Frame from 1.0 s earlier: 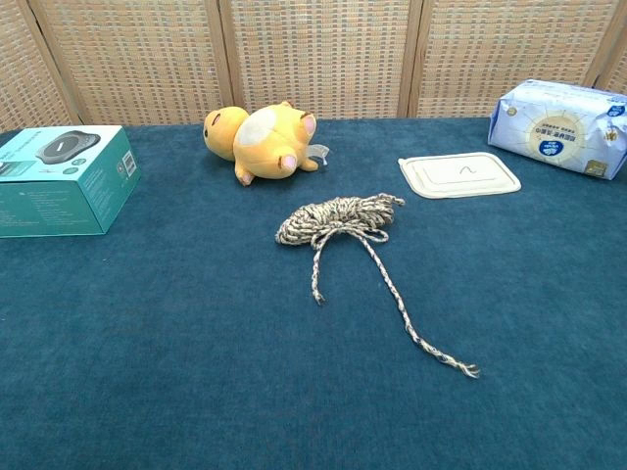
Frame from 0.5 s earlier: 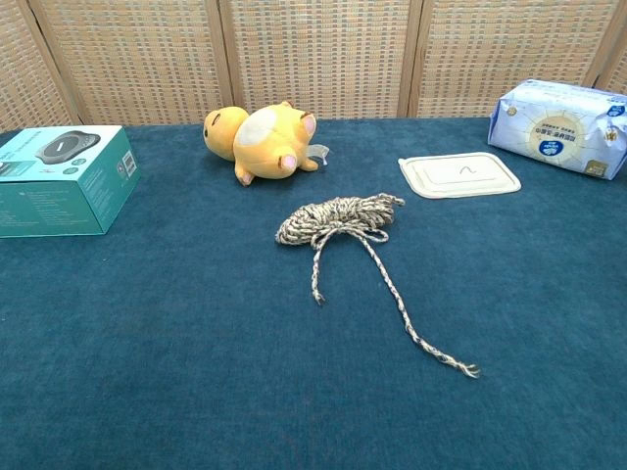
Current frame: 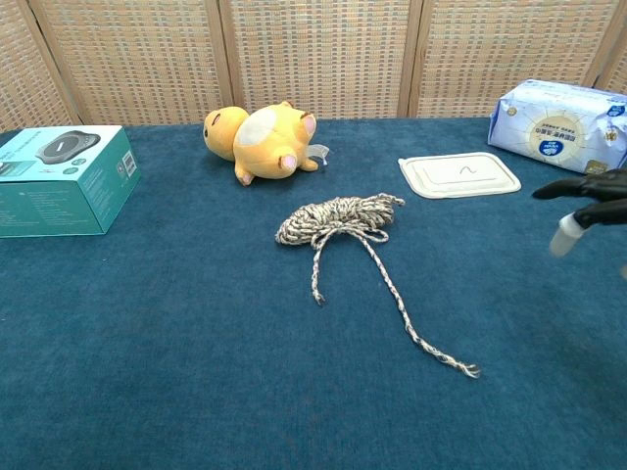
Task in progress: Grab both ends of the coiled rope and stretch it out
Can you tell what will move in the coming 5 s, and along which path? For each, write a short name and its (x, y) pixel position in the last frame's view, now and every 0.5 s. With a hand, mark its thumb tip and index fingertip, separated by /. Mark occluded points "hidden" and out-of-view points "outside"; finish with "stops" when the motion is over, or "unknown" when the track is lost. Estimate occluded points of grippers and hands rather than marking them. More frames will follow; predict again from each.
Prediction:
right robot hand: (622, 271)/(556, 253) (507, 324)/(465, 332) (463, 366)/(433, 377) (495, 345)/(469, 357) (510, 328)/(468, 296) (489, 335)/(466, 311) (476, 336)/(462, 320) (468, 330)/(464, 320) (479, 303)/(477, 295) (494, 287)/(492, 280) (499, 279)/(496, 272)

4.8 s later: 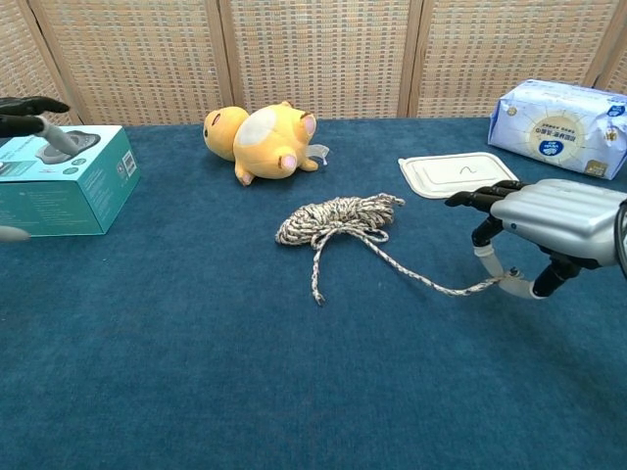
left robot hand: (27, 235)/(75, 151) (166, 228)/(212, 168) (241, 258)/(282, 220) (293, 282)/(326, 258) (308, 290)/(336, 272) (309, 297)/(331, 283) (311, 299)/(327, 289) (312, 298)/(318, 291) (303, 289)/(305, 285) (240, 251)/(243, 246) (132, 206)/(136, 201)
right robot hand: (501, 282)/(499, 275) (496, 274)/(493, 266) (489, 277)/(486, 269) (491, 275)/(488, 267) (496, 271)/(493, 264) (497, 269)/(495, 262) (498, 269)/(495, 262) (501, 269)/(498, 262) (507, 267)/(504, 259) (532, 253)/(530, 246) (587, 223)/(584, 216)

